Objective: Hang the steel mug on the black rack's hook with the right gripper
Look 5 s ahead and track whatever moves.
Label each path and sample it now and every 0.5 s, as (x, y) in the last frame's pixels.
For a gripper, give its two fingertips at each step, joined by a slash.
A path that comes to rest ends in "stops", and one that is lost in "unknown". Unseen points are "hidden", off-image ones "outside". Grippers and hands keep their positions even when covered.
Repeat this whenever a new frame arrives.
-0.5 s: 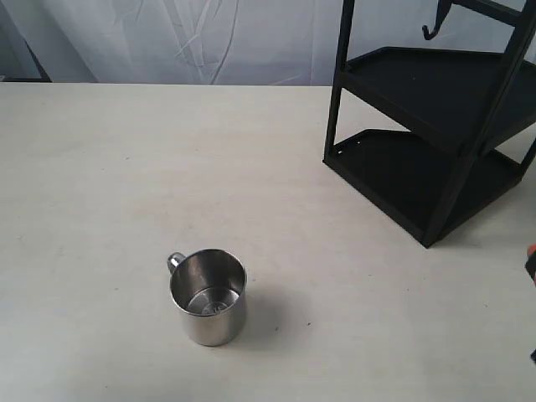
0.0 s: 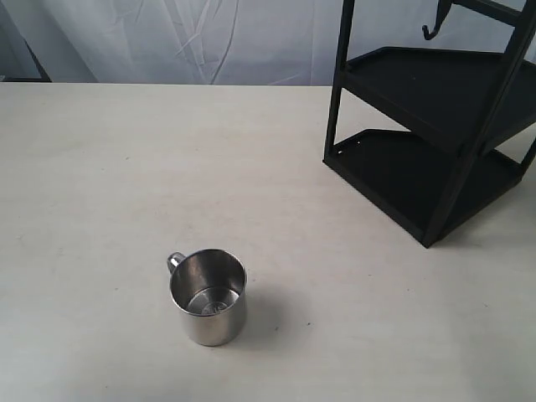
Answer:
steel mug: (209, 296) (209, 296) (209, 296) (210, 295) (219, 294) (204, 274) (296, 199) (381, 110) (401, 91) (406, 94) (405, 100)
robot's right gripper: outside outside (372, 181)/(372, 181) (235, 252)/(271, 238) (234, 277)/(272, 259) (234, 270)/(236, 269) (321, 221)/(323, 222) (413, 123)/(415, 125) (443, 114)/(444, 116) (427, 109)/(428, 112) (419, 140)/(420, 142)

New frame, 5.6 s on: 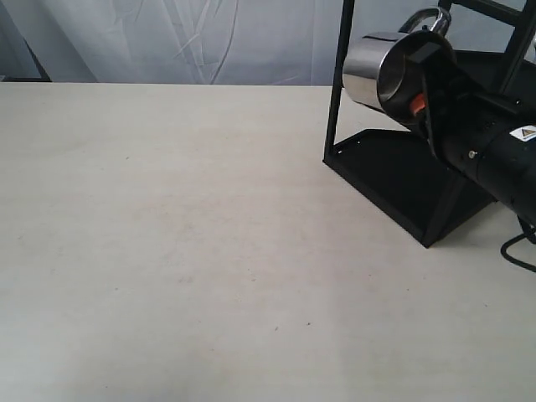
steel mug: (399, 74) (411, 91) (416, 93) (415, 90) stops
robot's right gripper: (418, 101)/(419, 104) (437, 118)/(439, 120) (443, 119)/(445, 120) (416, 114)/(449, 147) (416, 138)/(453, 171) (380, 206)/(390, 215) (352, 255)/(352, 256) (531, 175)/(532, 175) outside (531, 256)/(532, 256) (530, 258)/(530, 257)

